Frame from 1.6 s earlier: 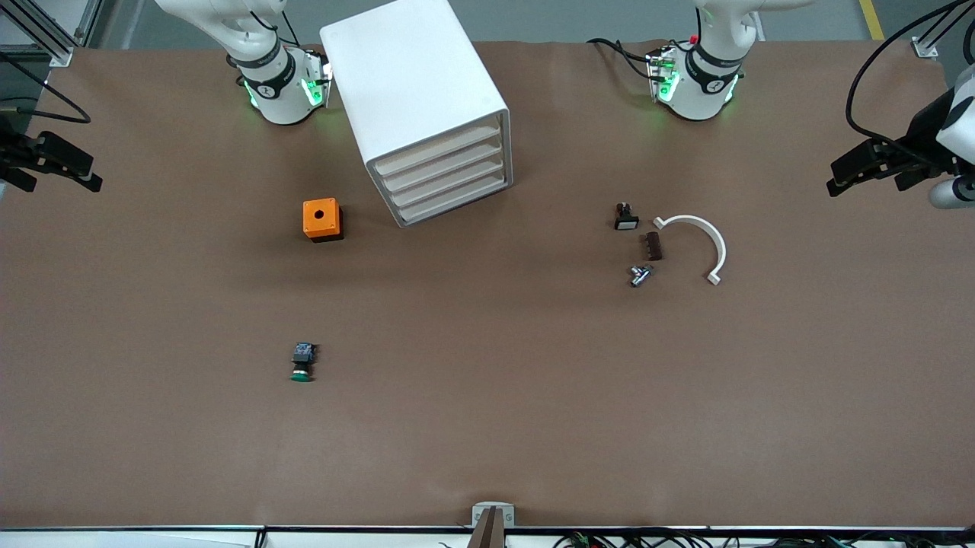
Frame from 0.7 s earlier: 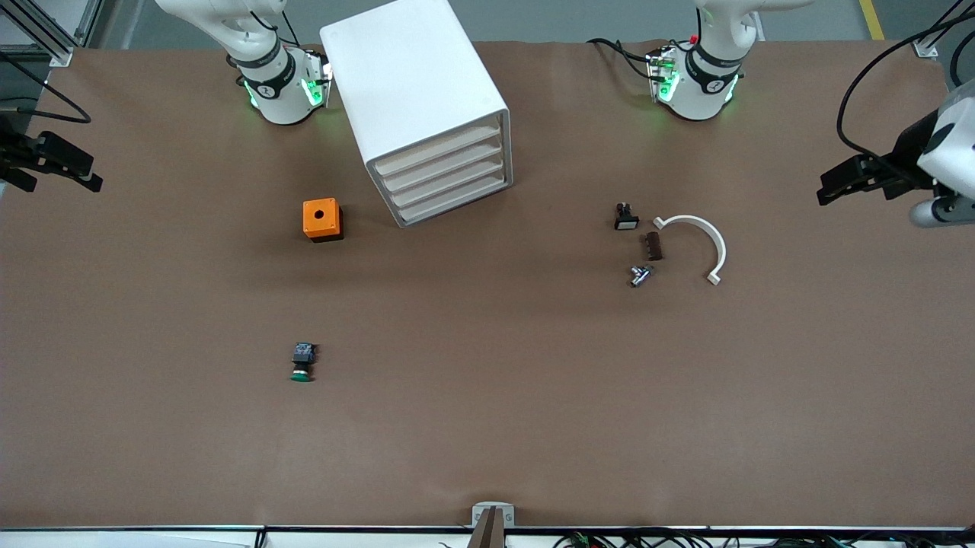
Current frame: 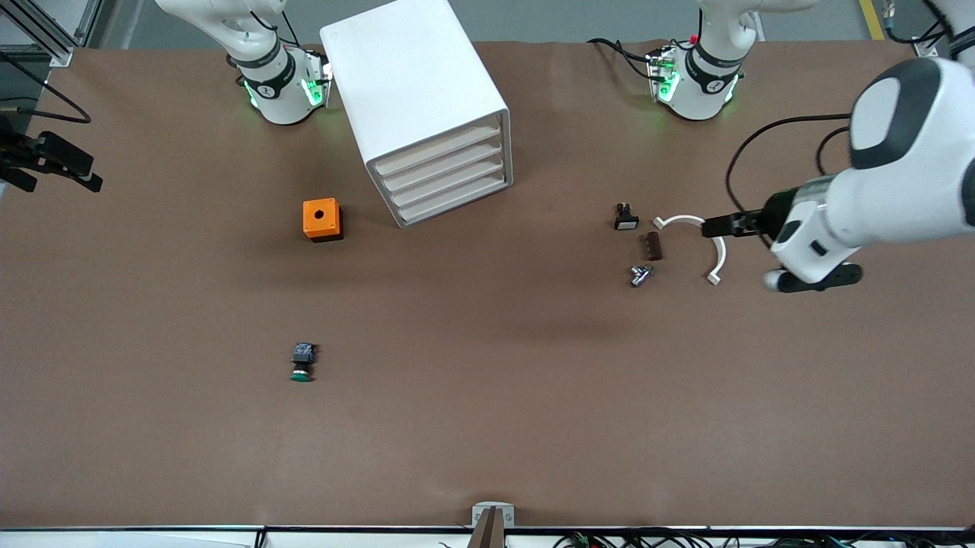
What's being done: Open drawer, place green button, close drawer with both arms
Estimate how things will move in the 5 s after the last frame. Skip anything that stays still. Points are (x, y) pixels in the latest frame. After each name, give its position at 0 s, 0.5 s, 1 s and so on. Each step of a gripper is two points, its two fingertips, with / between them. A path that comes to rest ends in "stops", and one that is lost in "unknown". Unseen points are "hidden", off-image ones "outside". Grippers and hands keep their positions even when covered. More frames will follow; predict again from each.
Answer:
green push button: (303, 362) (303, 362) (303, 362) (303, 362) (303, 362) (303, 362) (303, 362) (303, 362) (302, 363) (295, 362) (280, 352)
robot's left gripper: (701, 230)/(749, 224) (602, 239)/(647, 224) (543, 260)/(578, 231) (507, 266)/(535, 233) (497, 263)/(517, 224) (493, 258)/(501, 219) (494, 229)/(496, 199) (490, 204)/(489, 183) (484, 190)/(483, 177) (483, 178)/(482, 166) (480, 164)/(479, 156)
robot's right gripper: (37, 187)/(98, 187) (31, 189)/(93, 190) (91, 253)/(144, 255) (161, 311)/(207, 312) (243, 334)/(286, 338) (271, 345)/(312, 349) (283, 347)/(323, 351) (287, 351)/(324, 354) (296, 355)/(313, 357) (293, 355)/(310, 357) (275, 339)/(293, 344)

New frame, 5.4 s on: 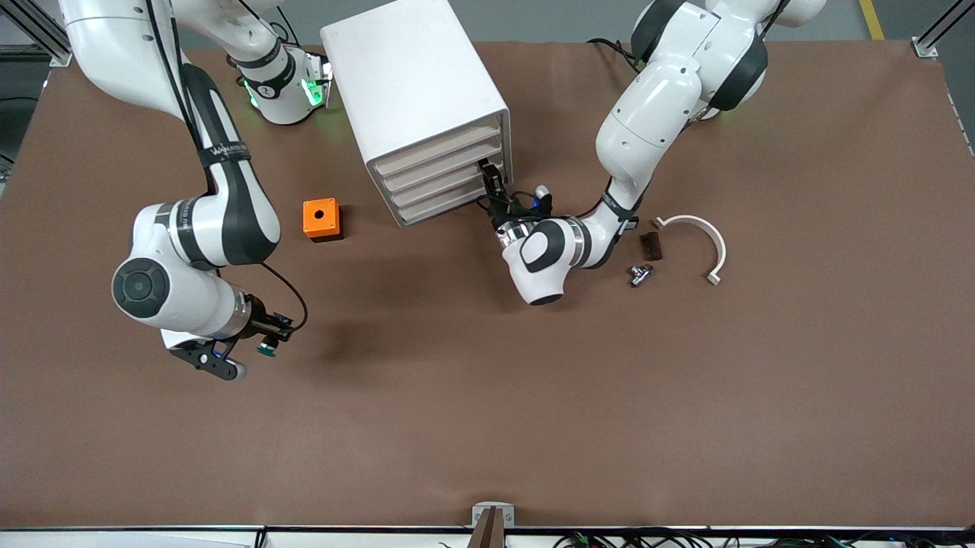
green push button: (271, 339) (295, 316) (338, 288) (392, 258) (436, 238) (471, 224) (471, 229) stops
white drawer: (436, 163) (436, 164) (442, 174) (453, 196) (460, 208) stops
robot's left gripper: (481, 162)/(480, 157) (482, 163)/(482, 161) (491, 180)/(491, 178) (508, 210)/(508, 208) (511, 222)/(511, 219) (515, 248)/(521, 226) (524, 278)/(541, 243) (524, 302)/(546, 264) (513, 321)/(542, 291) (494, 323)/(528, 301) (481, 301)/(517, 283)
robot's right gripper: (271, 323)/(288, 331) (296, 299)/(312, 310) (341, 273)/(355, 287) (400, 242)/(412, 256) (445, 221)/(455, 236) (476, 210)/(487, 223) (474, 218)/(484, 231) (471, 216)/(486, 237) (437, 222)/(467, 252) (296, 251)/(343, 269) (139, 257)/(194, 261)

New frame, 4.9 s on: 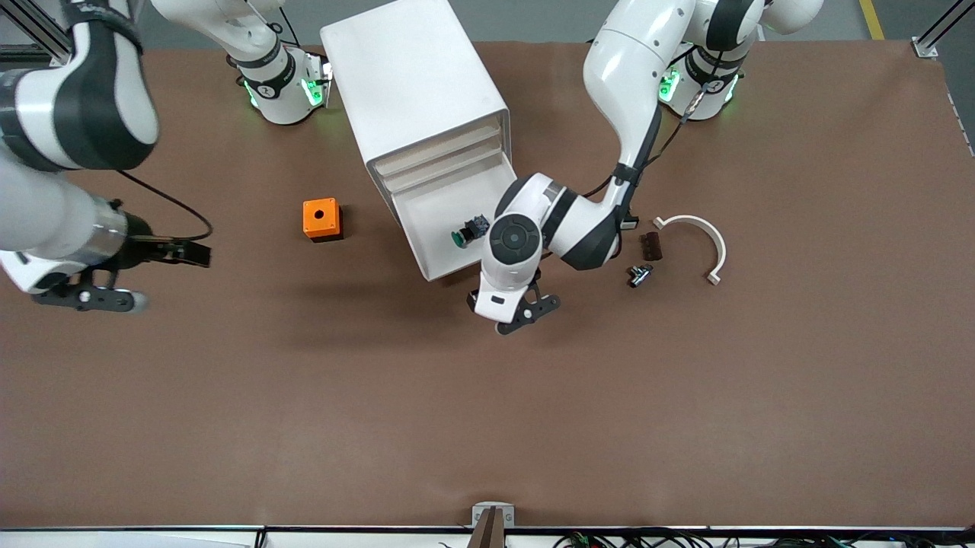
white drawer: (462, 213) (462, 213) (453, 197) (445, 180) (439, 169) stops
robot's left gripper: (483, 304)/(519, 285) (469, 281)/(506, 265) (456, 254)/(493, 240) (448, 237)/(484, 222) (438, 223)/(472, 206) (431, 208)/(464, 190) (429, 207)/(462, 188) (427, 221)/(461, 201) (462, 217)/(503, 194) (572, 177)/(622, 160) (709, 144)/(763, 131)
robot's right gripper: (153, 256)/(207, 261) (73, 254)/(131, 255) (80, 254)/(137, 255) (67, 255)/(126, 258) (63, 244)/(122, 250) (53, 211)/(111, 217) (50, 190)/(108, 196) (60, 191)/(117, 196) stops

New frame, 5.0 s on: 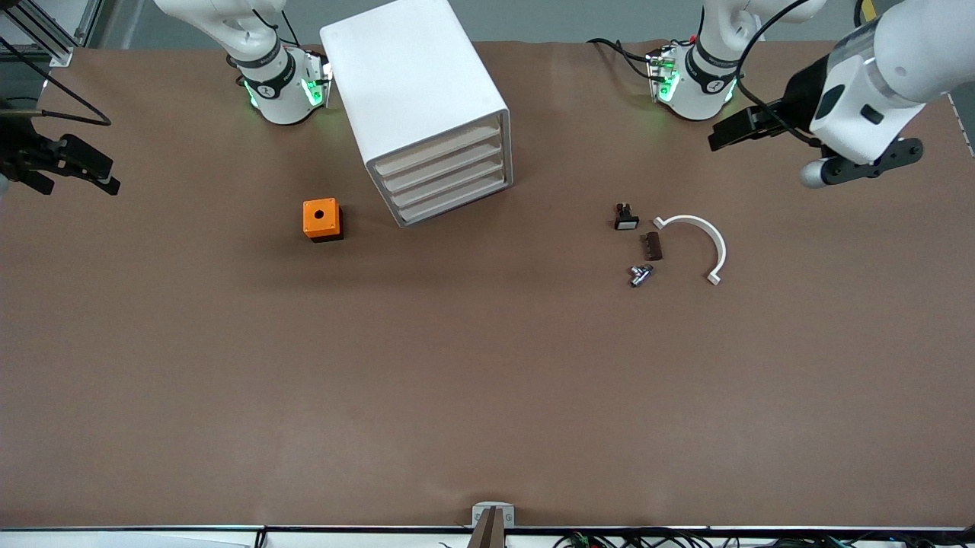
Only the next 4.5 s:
robot's left gripper: (711, 144)/(765, 131) (794, 145)/(850, 132) (847, 156)/(905, 141) (857, 171)/(915, 162) (875, 176)/(933, 167) (878, 190)/(936, 181) (866, 210)/(926, 203) (866, 219)/(928, 214) (851, 218)/(914, 215) (857, 219)/(923, 215)
robot's right gripper: (54, 189)/(115, 190) (52, 185)/(114, 184) (49, 184)/(112, 183) (48, 183)/(110, 183) (46, 184)/(109, 184) (38, 183)/(100, 185) stops

